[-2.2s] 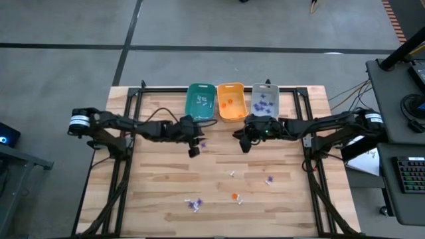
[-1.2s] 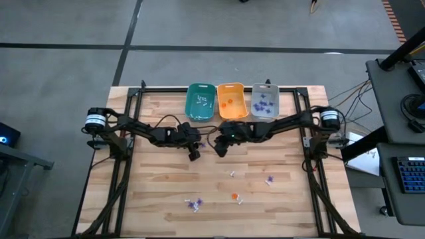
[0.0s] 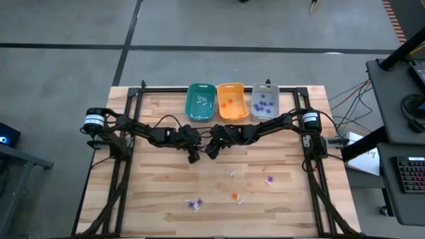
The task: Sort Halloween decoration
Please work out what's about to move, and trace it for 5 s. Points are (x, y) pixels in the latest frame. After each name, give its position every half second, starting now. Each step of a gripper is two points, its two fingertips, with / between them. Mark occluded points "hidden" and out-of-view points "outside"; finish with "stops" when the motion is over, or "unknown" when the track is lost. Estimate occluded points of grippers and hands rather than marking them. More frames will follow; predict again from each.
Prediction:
purple toy spider: (203, 146) (204, 146) (204, 146) (204, 146) (204, 145) hidden hidden hidden hidden hidden (262, 104)
robot's right gripper: (207, 145)/(211, 140) (206, 146)/(210, 142) (205, 147)/(209, 143) (207, 146)/(207, 146) (207, 145)/(207, 145) (217, 140)/(217, 140) (257, 111)/(257, 111) (268, 99)/(268, 99) (265, 99)/(268, 98) (250, 120)/(252, 117) (241, 156)/(240, 152)

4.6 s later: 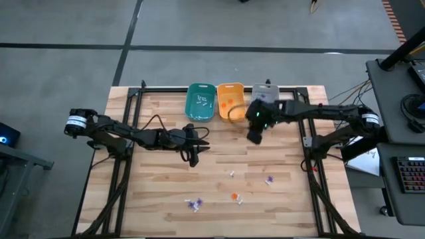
white toy bone: (232, 174) (232, 174) (232, 174) hidden hidden hidden hidden hidden hidden (198, 102) hidden
robot's left gripper: (209, 145)/(210, 148) (209, 145)/(210, 148) (209, 145)/(210, 148) (209, 145)/(210, 148) (209, 145)/(210, 148) (209, 145)/(210, 148) (210, 144)/(210, 147) (205, 144)/(205, 147) (191, 147)/(190, 150) (186, 144)/(185, 148) (185, 141)/(185, 145)
robot's right gripper: (248, 128)/(249, 124) (239, 161)/(239, 157) (237, 172)/(235, 166) (233, 174)/(232, 168) (233, 174)/(232, 169) (233, 174)/(232, 170) (232, 173)/(232, 173) (223, 163)/(223, 163) (207, 127)/(207, 127) (200, 103)/(200, 103) (193, 98)/(193, 98)

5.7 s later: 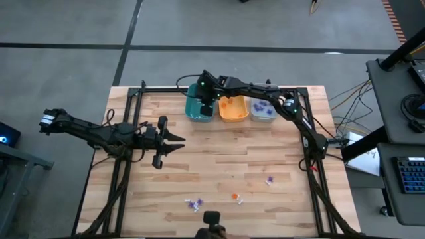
robot's left gripper: (185, 141)/(185, 145) (185, 141)/(185, 145) (186, 142)/(185, 145) (185, 148)/(185, 152) (188, 157)/(189, 160) (189, 173)/(189, 176) (184, 192)/(184, 195) (182, 205)/(182, 208) (185, 199)/(186, 203) stops
robot's right gripper: (201, 100)/(201, 100) (204, 101)/(204, 101) (202, 100)/(203, 97) (219, 111)/(220, 108) (237, 135)/(237, 132) (241, 152)/(241, 149) (250, 162)/(250, 160) (255, 164)/(255, 162) (253, 165)/(253, 162) stops

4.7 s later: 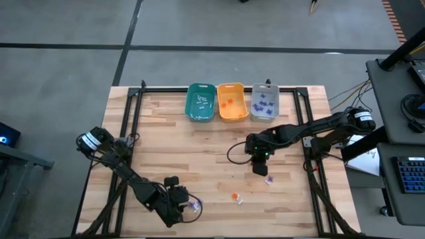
robot's left gripper: (186, 197)/(187, 205) (186, 196)/(187, 204) (187, 197)/(188, 204) (186, 200)/(186, 200) (184, 194)/(184, 194) (192, 170)/(192, 170) (199, 126)/(199, 126) (201, 99)/(201, 99) stops
robot's right gripper: (251, 165)/(252, 162) (251, 164)/(251, 161) (251, 164)/(251, 161) (251, 164)/(251, 161) (251, 164)/(251, 161) (247, 163)/(247, 161) (245, 163)/(245, 160) stops

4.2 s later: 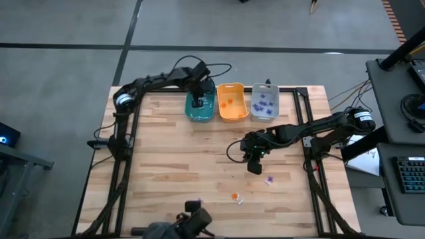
robot's left gripper: (202, 95)/(202, 95) (203, 95)/(203, 95) (202, 96)/(202, 96) (201, 95)/(201, 98) (204, 92)/(204, 94) (207, 105)/(208, 108) (207, 128)/(208, 131) (208, 138)/(208, 141) (210, 149)/(210, 153) (209, 157)/(208, 161) (212, 159)/(212, 163)
robot's right gripper: (243, 161)/(244, 159) (243, 161)/(243, 159) (243, 161)/(243, 159) (243, 161)/(243, 159) (243, 161)/(244, 159) (252, 166)/(253, 164) (269, 172)/(271, 170) (278, 181)/(278, 179) (275, 180)/(275, 178) (273, 180)/(272, 177) (271, 181)/(271, 178)

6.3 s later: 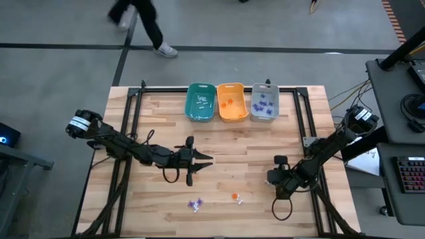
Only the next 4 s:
robot's left gripper: (213, 159)/(213, 163) (213, 159)/(213, 163) (213, 159)/(213, 162) (213, 158)/(213, 162) (213, 158)/(213, 162) (213, 157)/(213, 160) (213, 156)/(213, 160) (210, 161)/(210, 165) (207, 167)/(207, 171)
robot's right gripper: (271, 178)/(271, 177) (270, 175)/(270, 175) (248, 153)/(248, 153) (241, 107)/(241, 107) (264, 96)/(264, 96) (269, 92)/(269, 92) (267, 95)/(269, 92) (267, 90)/(269, 87) (258, 100)/(259, 97)

